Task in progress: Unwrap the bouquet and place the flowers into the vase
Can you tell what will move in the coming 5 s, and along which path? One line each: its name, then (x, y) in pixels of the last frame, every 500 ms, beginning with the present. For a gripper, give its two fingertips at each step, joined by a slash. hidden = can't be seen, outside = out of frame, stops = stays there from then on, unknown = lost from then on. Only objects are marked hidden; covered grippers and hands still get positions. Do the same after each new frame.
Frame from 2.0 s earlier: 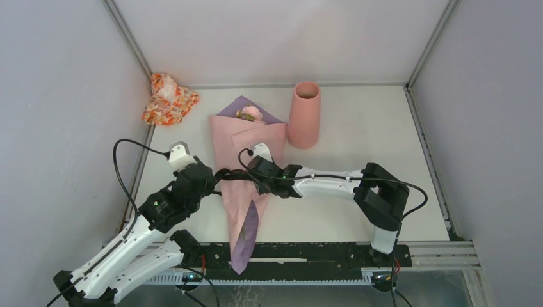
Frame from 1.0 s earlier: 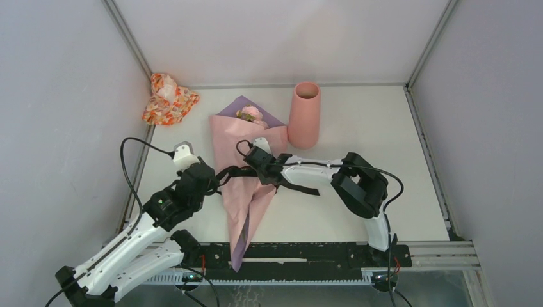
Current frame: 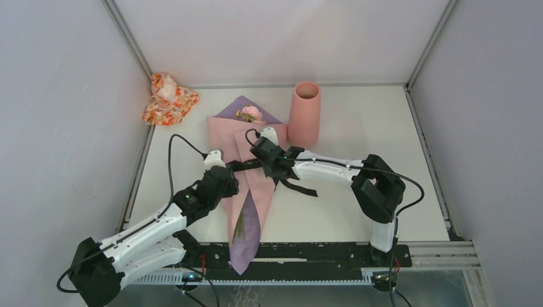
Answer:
robot's left gripper: (229, 182)/(236, 181) (222, 179)/(234, 176) (222, 177)/(233, 176) (224, 176)/(224, 176) (206, 171)/(206, 171) (210, 170)/(213, 169) (231, 171)/(240, 171) (234, 174)/(242, 175) (234, 180)/(241, 181) (238, 170)/(238, 170) (221, 166)/(221, 166)
robot's right gripper: (271, 167)/(271, 167) (271, 168)/(271, 168) (269, 170)/(269, 170) (269, 169)/(269, 169) (282, 173)/(282, 173) (292, 176)/(292, 176) (287, 176)/(287, 176) stops

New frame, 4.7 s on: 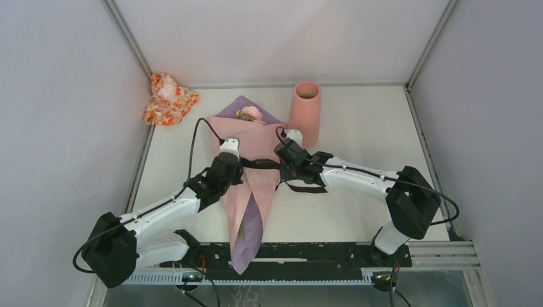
pink and purple wrapping paper: (248, 167) (246, 165) (243, 166) (243, 166) (243, 166) (244, 167) (245, 167) (246, 166) (259, 171) (263, 173) (263, 173)
black ribbon: (273, 171) (248, 170) (243, 180) (239, 180) (234, 180) (237, 177) (243, 172) (243, 176) (253, 179) (260, 179) (264, 179)
robot's left gripper: (238, 169)/(238, 169) (203, 162)/(203, 162) (186, 169)/(186, 169) (194, 163)/(194, 163) (195, 161)/(195, 161) (194, 161)/(194, 161) (186, 167)/(186, 167) (168, 175)/(168, 175) (157, 183)/(157, 183) (159, 183)/(160, 181) (235, 162)/(244, 161)
robot's right gripper: (283, 172)/(283, 172) (289, 173)/(289, 173) (304, 178)/(305, 178) (250, 178)/(258, 173) (235, 177)/(242, 172) (240, 168)/(240, 168) (276, 168)/(276, 168) (295, 178)/(295, 178) (323, 183)/(323, 183) (328, 183)/(331, 184) (315, 165)/(331, 168)

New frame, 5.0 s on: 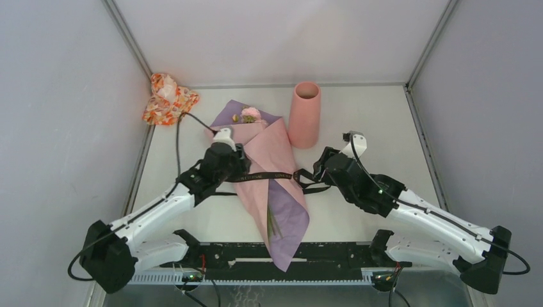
pink and purple wrapping paper: (263, 173) (263, 173) (263, 173) (263, 173) (264, 173) (267, 174) (269, 174) (268, 174) (260, 177) (250, 181) (251, 180)
black ribbon: (265, 179) (265, 179) (264, 188) (263, 197) (266, 203) (270, 204) (272, 205) (273, 206) (277, 208) (282, 210) (282, 210)
robot's left gripper: (240, 162)/(250, 161) (257, 165)/(270, 168) (278, 190)/(278, 190) (276, 214)/(276, 214) (243, 190)/(243, 190) (251, 187)/(251, 187) (277, 180)/(277, 180) (269, 185)/(269, 185) (222, 200)/(222, 200) (210, 198)/(210, 198) (211, 190)/(211, 190)
robot's right gripper: (315, 165)/(331, 167) (317, 163)/(333, 166) (314, 166)/(330, 168) (294, 179)/(310, 179) (268, 176)/(283, 172) (302, 175)/(317, 173) (313, 169)/(328, 170) (325, 153)/(341, 156) (298, 159)/(314, 158) (258, 153)/(265, 151) (246, 144)/(254, 142)

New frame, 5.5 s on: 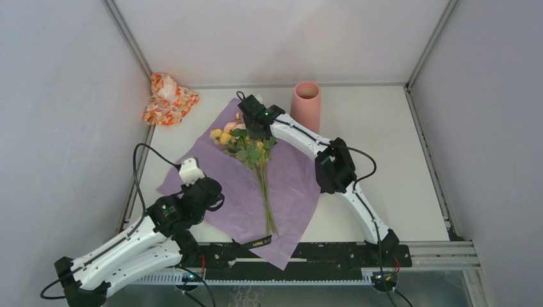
pink flower stem: (258, 155) (256, 133) (254, 111) (260, 90) (249, 130) (240, 167) (240, 173) (240, 172) stops
yellow flower stem: (249, 164) (255, 154) (261, 144) (257, 115) (256, 156) (262, 183) (264, 182) (265, 177) stops
peach flower stem: (251, 161) (249, 169) (247, 177) (247, 183) stops
robot's left gripper: (213, 187)/(213, 187) (213, 189)/(213, 189) (212, 188)/(212, 188) (211, 188)/(211, 188) (212, 190)/(212, 190) (212, 192)/(212, 192) (207, 193)/(208, 193) (200, 195)/(201, 194) stops
robot's right gripper: (253, 138)/(262, 136) (251, 144)/(252, 143) (244, 124)/(244, 124) (259, 79)/(259, 79) (241, 121)/(241, 121) (243, 153)/(250, 149) (235, 173)/(241, 169) (230, 177)/(236, 172) (228, 171)/(235, 166) (229, 169)/(235, 165) (233, 166)/(233, 166)

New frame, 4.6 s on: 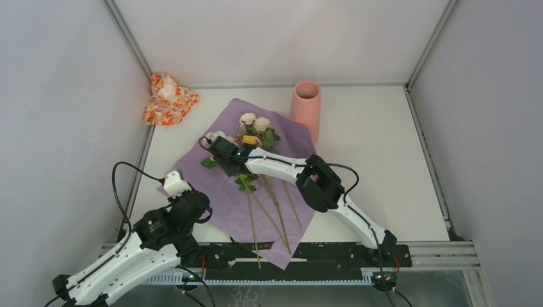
pink flower stem: (240, 173) (240, 167) (278, 101) (315, 42) (340, 22) (324, 42) (323, 65) (330, 70) (334, 61) stops
yellow flower stem: (266, 176) (261, 179) (261, 179) (261, 179) (261, 179) (261, 179) (261, 179) (261, 179) (261, 179) (259, 172) (254, 158)
robot's left gripper: (200, 195)/(201, 195) (200, 195)/(201, 194) (202, 194)/(203, 194) (211, 190)/(212, 190) (212, 188)/(213, 188) (216, 187)/(217, 187) (222, 187)/(226, 186) (235, 183)/(243, 181) (248, 184)/(256, 182) (264, 175)/(271, 172) (267, 179)/(267, 179)
robot's right gripper: (231, 168)/(235, 166) (231, 158)/(231, 158) (246, 107)/(246, 107) (322, 28)/(322, 28) outside (321, 37)/(321, 37) (298, 75)/(319, 70) (306, 103)/(333, 99) (317, 122)/(345, 118) (311, 131)/(338, 125) (316, 134)/(342, 129)

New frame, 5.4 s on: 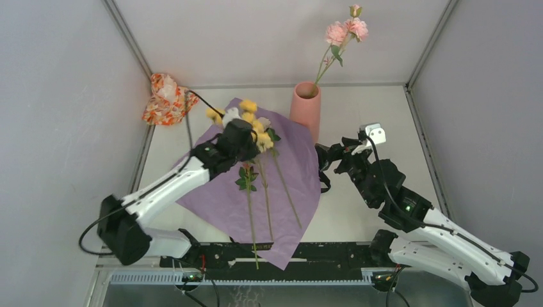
yellow flower stem: (250, 148) (218, 72) (265, 30) (297, 16) (294, 38) (292, 59) (296, 64) stops
robot's left gripper: (256, 147)/(256, 147) (226, 70)/(226, 70) (270, 5)/(270, 5) outside (312, 38)/(312, 38) (295, 69)/(309, 72) (255, 108)/(269, 110) (198, 141)/(210, 137) (202, 163)/(213, 158) stops
robot's right gripper: (317, 144)/(341, 138) (313, 158)/(336, 151) (314, 161)/(336, 154) (317, 163)/(339, 156) (319, 163)/(341, 156) (323, 165)/(345, 158) (302, 171)/(325, 159) (251, 164)/(272, 154) (254, 146)/(269, 141) (267, 152)/(280, 148) (272, 152)/(275, 151)

